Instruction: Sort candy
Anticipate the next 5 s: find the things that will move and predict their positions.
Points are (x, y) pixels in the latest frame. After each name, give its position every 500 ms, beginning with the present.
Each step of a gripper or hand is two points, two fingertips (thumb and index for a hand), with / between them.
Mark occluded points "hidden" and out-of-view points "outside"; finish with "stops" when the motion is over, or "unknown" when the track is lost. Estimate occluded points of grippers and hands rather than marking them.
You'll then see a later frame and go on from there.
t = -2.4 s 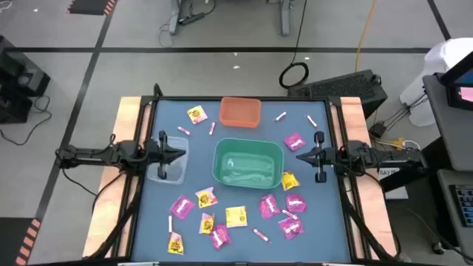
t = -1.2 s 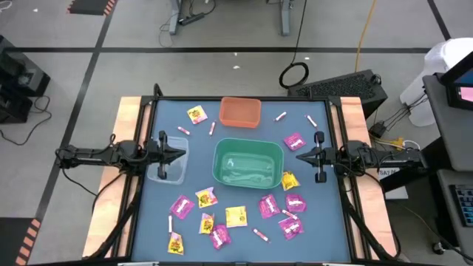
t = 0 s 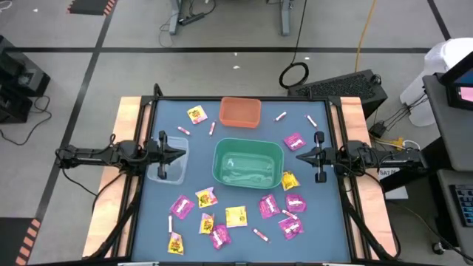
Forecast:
robot's left gripper: (186, 153)/(186, 153) (186, 153)/(186, 153) (186, 153)/(186, 153) (186, 153)/(186, 153) (186, 153)/(186, 153) (186, 153)/(186, 153) (186, 156)/(186, 156) (184, 151)/(184, 152) (168, 133)/(168, 133) (181, 131)/(181, 131) (193, 141)/(193, 142)
robot's right gripper: (297, 157)/(297, 157) (297, 157)/(297, 157) (297, 157)/(297, 157) (297, 157)/(297, 157) (297, 157)/(297, 157) (297, 157)/(297, 157) (297, 157)/(297, 157) (297, 157)/(297, 157) (296, 157)/(296, 157) (297, 151)/(297, 151) (306, 132)/(306, 132)

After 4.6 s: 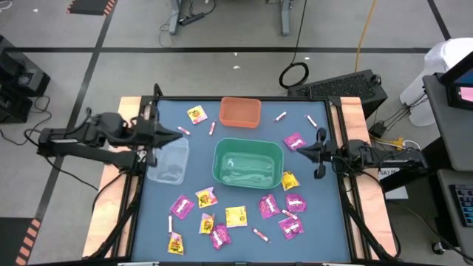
robot's left gripper: (185, 136)/(185, 136) (195, 140)/(195, 141) (204, 137)/(204, 138) (196, 114)/(198, 116) (188, 100)/(190, 103) (189, 106)/(191, 111) (185, 114)/(188, 119) (187, 124)/(190, 128) (189, 124)/(191, 129) (190, 124)/(188, 129) (189, 123)/(187, 128)
robot's right gripper: (297, 150)/(297, 150) (306, 129)/(306, 129) (286, 136)/(286, 136) (281, 131)/(281, 131) (281, 120)/(281, 120) (278, 121)/(278, 121) (279, 126)/(279, 126) (278, 131)/(278, 131) stops

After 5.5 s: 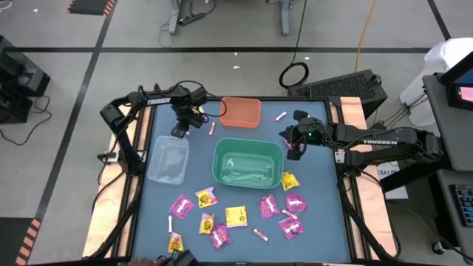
pink and white candy roll: (183, 131) (183, 131) (183, 131) (188, 127) (192, 123) (197, 120) (205, 109) (236, 117) (260, 131) (264, 144) (269, 157)
robot's left gripper: (187, 126)/(184, 131) (185, 129)/(182, 133) (185, 128)/(183, 132) (183, 129)/(183, 131) (185, 122)/(184, 124) (186, 119)/(186, 121) (201, 109)/(202, 112) (236, 119)/(236, 121) (261, 136)/(261, 139) (270, 139)/(270, 142) (268, 157)/(268, 160)
robot's right gripper: (279, 134)/(279, 134) (279, 134)/(279, 134) (279, 134)/(279, 134) (279, 134)/(279, 134) (279, 134)/(279, 134) (278, 133)/(278, 133) (270, 135)/(270, 135) (269, 134)/(269, 134) (263, 140)/(264, 136) (262, 153)/(262, 148) (262, 159)/(262, 154)

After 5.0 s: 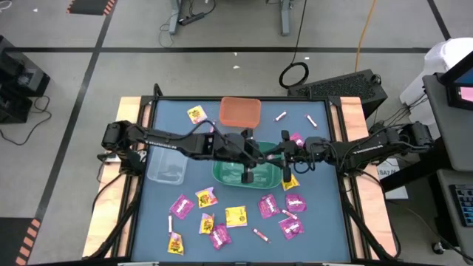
pink and white candy roll: (269, 157) (249, 154) (243, 149) (230, 144) (217, 146) (216, 156) (206, 156) (197, 151) hidden hidden hidden
robot's left gripper: (268, 157)/(268, 160) (247, 151)/(247, 154) (234, 147)/(234, 150) (228, 145)/(228, 147) (217, 147)/(218, 150) (217, 158)/(217, 160) (204, 152)/(204, 154) (191, 151)/(192, 153) (181, 152)/(182, 154) (176, 154)/(178, 155) (176, 157)/(178, 158)

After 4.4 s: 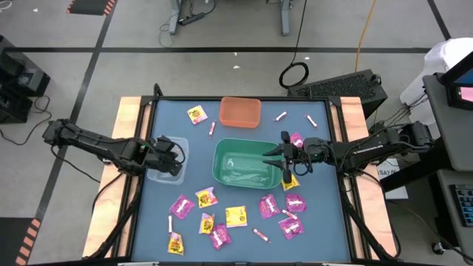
robot's left gripper: (176, 154)/(177, 155) (176, 156)/(178, 157) (176, 159)/(179, 161) (178, 160)/(182, 163) (189, 154)/(192, 158) (199, 142)/(202, 147) (199, 136)/(203, 140) (203, 138)/(206, 143) (210, 133)/(213, 139) stops
robot's right gripper: (263, 161)/(263, 156) (263, 161)/(263, 156) (263, 161)/(263, 156) (264, 157)/(264, 152) (279, 127)/(282, 123) (290, 101)/(294, 97) (281, 97)/(285, 92) (279, 108)/(281, 101) (279, 113)/(280, 106) (282, 118)/(283, 110) (283, 119)/(283, 111)

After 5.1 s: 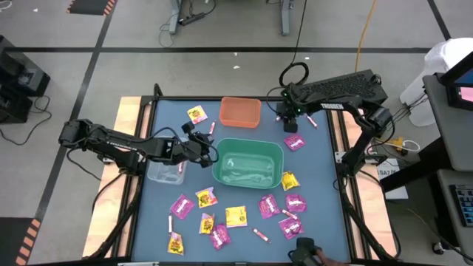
pink and white candy roll: (281, 116) hidden hidden hidden hidden hidden (273, 111) (269, 116) (266, 121) stops
hand on the right: (320, 264)/(317, 250) (316, 263)/(312, 248) (312, 262)/(306, 245) (312, 263)/(308, 250) (313, 265)/(309, 258) (314, 265)/(310, 262) outside outside outside outside outside
robot's right gripper: (283, 120)/(283, 112) (281, 114)/(280, 106) (281, 120)/(279, 113) (282, 121)/(281, 119) (282, 123)/(282, 122) (280, 117)/(280, 116) (271, 112)/(271, 111) (268, 119)/(268, 118) (265, 123)/(265, 122) stops

